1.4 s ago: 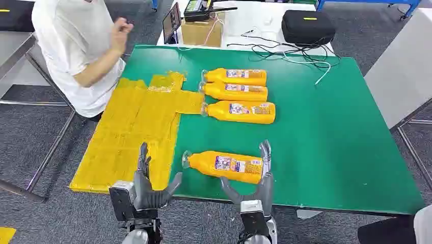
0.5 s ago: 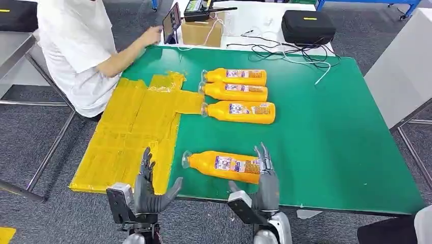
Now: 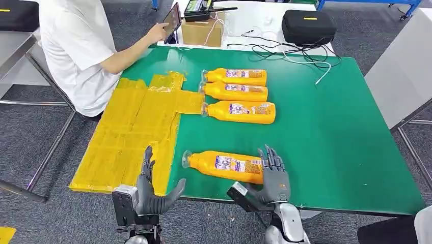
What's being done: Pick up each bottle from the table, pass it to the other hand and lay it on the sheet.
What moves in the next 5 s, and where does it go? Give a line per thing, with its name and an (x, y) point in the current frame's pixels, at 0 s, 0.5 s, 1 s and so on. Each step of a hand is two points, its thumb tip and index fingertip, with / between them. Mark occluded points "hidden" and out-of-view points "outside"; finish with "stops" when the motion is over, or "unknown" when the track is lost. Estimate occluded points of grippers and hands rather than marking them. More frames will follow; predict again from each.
right robot hand: (244, 184)/(260, 149) (243, 182)/(262, 147) (241, 180)/(264, 144) (242, 176)/(270, 142) (250, 170)/(287, 140) (248, 169)/(288, 140) (246, 168)/(287, 138) (252, 164)/(297, 135) (267, 160)/(321, 133) (290, 165)/(343, 133) (286, 172)/(330, 135)
human hand of seated person on the left: (164, 30)/(169, 24) (165, 32)/(170, 26) (165, 34)/(171, 29) (164, 34)/(169, 30) (158, 32)/(161, 30) (108, 32)/(106, 34) (75, 32)/(70, 31) (69, 32)/(64, 26) (61, 34)/(55, 28) (51, 39)/(45, 33) (54, 33)/(52, 27)
human hand of seated person on the right: outside outside outside outside outside outside (157, 25)/(159, 17) (164, 24)/(165, 14) (158, 19)/(161, 11) (140, 18)/(143, 11) (130, 31)/(135, 25)

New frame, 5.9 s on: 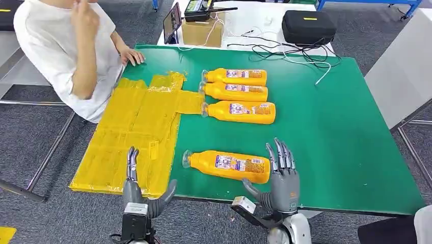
orange detergent bottle: (228, 166) (228, 163) (228, 161) (227, 157) (226, 152) (226, 150) (223, 151) (234, 145) (227, 148) (175, 172) (161, 177)
left robot hand: (175, 180)/(132, 147) (172, 179)/(129, 146) (174, 177)/(131, 143) (176, 175)/(136, 141) (178, 174)/(139, 139) (179, 174)/(140, 139) (178, 173)/(140, 140) (179, 176)/(150, 143) (190, 188)/(169, 151) (196, 195)/(173, 158) (186, 192)/(170, 154)
right robot hand: (244, 180)/(267, 144) (255, 184)/(271, 151) (246, 178)/(260, 143) (240, 171)/(251, 136) (239, 164)/(248, 136) (240, 161)/(248, 137) (240, 163)/(246, 140) (245, 163)/(256, 140) (233, 172)/(248, 144) (198, 197)/(196, 163) (187, 203)/(179, 168)
human hand of seated person on the left: (75, 8)/(83, 0) (58, 4)/(67, 0) (63, 18)/(70, 16) (73, 60)/(81, 63) (74, 85)/(83, 90) outside outside (88, 63)/(84, 62) outside (89, 63)/(82, 64) outside
human hand of seated person on the right: (125, 65)/(134, 65) (124, 65)/(133, 67) (99, 23)/(104, 19) (86, 4)/(89, 0) (86, 5)/(89, 0) (79, 33)/(77, 32) (68, 71)/(62, 74) (63, 89)/(58, 92) (63, 89)/(58, 92) (74, 88)/(70, 93) (99, 91)/(101, 99)

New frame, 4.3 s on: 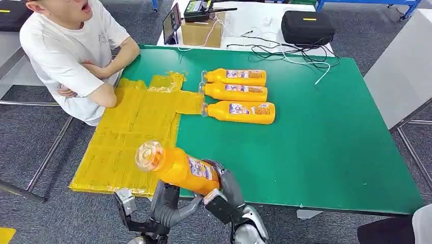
orange detergent bottle: (181, 170) (167, 175) (158, 177) (159, 173) (154, 160) (145, 150) (144, 152) (144, 150) (144, 147) stops
orange detergent bottle: (240, 112) (240, 112) (240, 112) (240, 112) (240, 112) (240, 112) (241, 116) (243, 125) (246, 135) (245, 143) (244, 150)
left robot hand: (200, 196)/(174, 159) (190, 193)/(171, 155) (181, 192)/(169, 156) (179, 187)/(166, 158) (173, 172)/(151, 147) (155, 164)/(139, 135) (152, 164)/(147, 134) (157, 154)/(146, 126) (161, 145)/(145, 119) (161, 140)/(135, 112) (156, 136)/(119, 106)
right robot hand: (202, 195)/(203, 160) (191, 201)/(186, 166) (181, 208)/(180, 166) (190, 201)/(203, 161) (229, 183)/(240, 157) (249, 181)/(254, 149) (246, 176)/(249, 144) (244, 174)/(247, 140) (242, 171)/(245, 136) (240, 173)/(241, 138) (238, 179)/(237, 144)
human hand of seated person on the left: (89, 63)/(82, 64) outside outside outside outside outside outside outside (223, 145)/(244, 133) (184, 116)/(198, 105) (119, 67)/(121, 57)
human hand of seated person on the right: (63, 88)/(57, 90) (89, 90)/(88, 96) (104, 92)/(106, 101) (102, 94)/(106, 104) (102, 96)/(105, 105) (102, 97)/(104, 107) (102, 96)/(105, 106) outside outside outside outside
operator's human hand: outside outside outside outside outside (419, 202)/(400, 210) (404, 198)/(369, 209) outside outside outside outside

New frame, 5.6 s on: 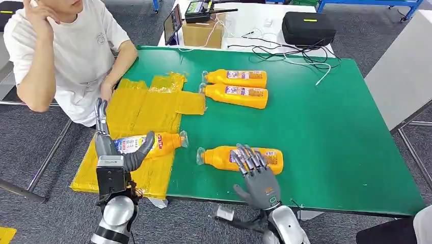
orange detergent bottle: (142, 146) (140, 125) (138, 105) (138, 100) stops
orange detergent bottle: (242, 159) (242, 158) (242, 157) (242, 151) (242, 148) (242, 148) (249, 138) (208, 155) (173, 175) (172, 173) (174, 163)
left robot hand: (151, 132)/(101, 99) (151, 131)/(99, 98) (150, 130)/(98, 97) (153, 132)/(106, 99) (157, 134)/(115, 101) (167, 152)/(135, 119) (185, 180)/(163, 139) (198, 190)/(177, 143) (201, 190)/(182, 142) (198, 187)/(184, 146) (197, 178)/(179, 146)
right robot hand: (235, 187)/(232, 152) (239, 181)/(243, 145) (243, 175)/(254, 139) (245, 166)/(256, 135) (247, 163)/(256, 138) (251, 167)/(260, 139) (255, 160)/(270, 130) (221, 178)/(229, 141) (197, 197)/(191, 155) (191, 202)/(191, 152) (197, 198)/(207, 145)
human hand of seated person on the left: (41, 8)/(28, 0) (76, 43)/(73, 39) (111, 79)/(117, 78) (99, 98)/(102, 105) (103, 111)/(105, 118) (98, 110)/(101, 118) (90, 106)/(96, 115) (93, 104)/(99, 113) (98, 106)/(103, 114) (94, 107)/(99, 115) (132, 97)/(140, 98)
human hand of seated person on the right: (101, 96)/(105, 104) (100, 94)/(104, 103) (99, 93)/(103, 101) (102, 95)/(104, 103) (102, 99)/(105, 109) (97, 100)/(101, 110) (90, 100)/(93, 108) (91, 100)/(95, 107) (95, 100)/(99, 108) (94, 99)/(98, 107) outside

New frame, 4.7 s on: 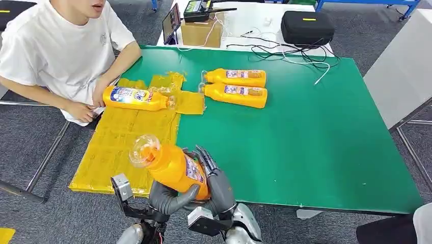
orange detergent bottle: (173, 169) (174, 158) (169, 143) (158, 135) (154, 133) (157, 132) (160, 139) (144, 128) (130, 114) (134, 110) (135, 109)
orange detergent bottle: (235, 95) (235, 95) (237, 99) (236, 139) (235, 166) (235, 167) (235, 167) (235, 167) (235, 167) (231, 163) (228, 158)
left robot hand: (197, 186)/(185, 150) (197, 172)/(176, 144) (187, 155)/(161, 132) (166, 149)/(156, 122) (163, 146)/(157, 119) (167, 144)/(161, 119) (176, 153)/(174, 118) (153, 149)/(118, 113) (125, 147)/(58, 113) (130, 145)/(64, 112) (147, 140)/(92, 106)
right robot hand: (188, 204)/(195, 149) (203, 194)/(215, 142) (219, 185)/(231, 135) (224, 181)/(230, 133) (225, 181)/(229, 133) (225, 181)/(230, 134) (228, 181)/(233, 135) (240, 181)/(249, 141) (259, 183)/(268, 148) (266, 176)/(268, 140) (256, 169)/(259, 134)
human hand of seated person on the left: (90, 107)/(96, 115) (160, 91)/(169, 87) (215, 90)/(229, 81) (222, 133)/(239, 126) (229, 115)/(243, 114) (134, 93)/(148, 86) (117, 118)/(122, 128) (111, 114)/(114, 128) (105, 103)/(110, 116) (108, 99)/(114, 111) (107, 98)/(112, 110)
human hand of seated person on the right: (93, 99)/(97, 107) outside outside outside outside (103, 97)/(106, 108) (85, 85)/(88, 96) (94, 84)/(102, 93) (107, 86)/(122, 92) (111, 85)/(125, 88) (104, 84)/(121, 88)
operator's human hand: outside outside outside (409, 182)/(383, 193) (403, 181)/(362, 194) (424, 169)/(406, 177) outside outside outside (429, 102)/(422, 101) (431, 126)/(426, 124)

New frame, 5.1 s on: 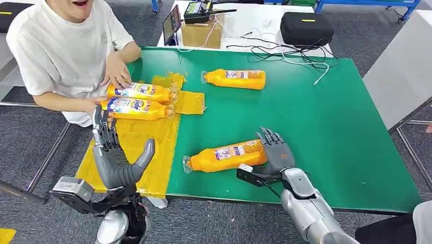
orange detergent bottle: (227, 157) (227, 158) (226, 158) (225, 155) (224, 152) (223, 148) (259, 130) (194, 166) (160, 180) (147, 176) (150, 164)
left robot hand: (151, 140)/(99, 105) (161, 143)/(111, 106) (169, 148)/(123, 108) (169, 149)/(126, 112) (164, 149)/(124, 118) (159, 148)/(123, 125) (167, 163)/(132, 135) (191, 185)/(165, 143) (195, 193)/(175, 148) (180, 193)/(168, 153) (186, 181)/(177, 146)
right robot hand: (254, 169)/(257, 133) (245, 170)/(244, 135) (242, 169)/(241, 135) (242, 169)/(243, 137) (243, 171)/(246, 139) (244, 172)/(248, 142) (255, 157)/(279, 133) (211, 186)/(208, 153) (190, 200)/(175, 163) (181, 206)/(173, 160) (192, 193)/(197, 149)
human hand of seated person on the right: (102, 84)/(120, 88) (104, 94)/(115, 102) (105, 98)/(112, 106) stops
operator's human hand: (431, 132)/(427, 129) (425, 147)/(400, 134) (417, 149)/(394, 134) outside outside outside outside outside outside outside outside

